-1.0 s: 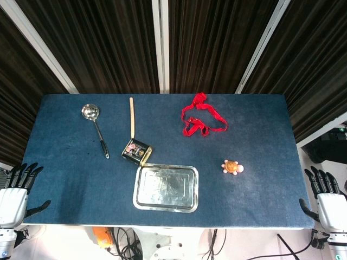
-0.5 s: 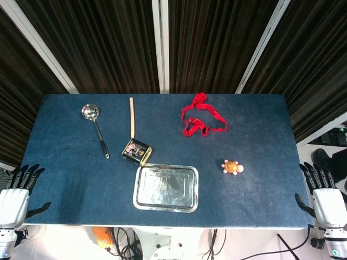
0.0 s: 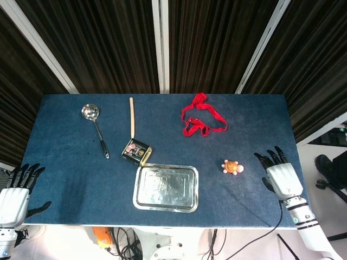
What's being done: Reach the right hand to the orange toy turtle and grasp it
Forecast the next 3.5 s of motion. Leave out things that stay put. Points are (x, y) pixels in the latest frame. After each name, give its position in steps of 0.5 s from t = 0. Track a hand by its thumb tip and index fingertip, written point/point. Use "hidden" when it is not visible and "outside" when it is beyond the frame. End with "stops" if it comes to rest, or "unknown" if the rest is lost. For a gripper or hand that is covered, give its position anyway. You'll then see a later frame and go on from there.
left robot hand: (51, 201)/(45, 167) (45, 203)/(37, 169) stops
right robot hand: (263, 178)/(255, 153) (233, 172)/(225, 153) (230, 171)/(226, 158) (230, 170)/(224, 157) (232, 170)/(227, 157) (233, 170)/(227, 156) (233, 171)/(228, 157) (239, 172)/(232, 153)

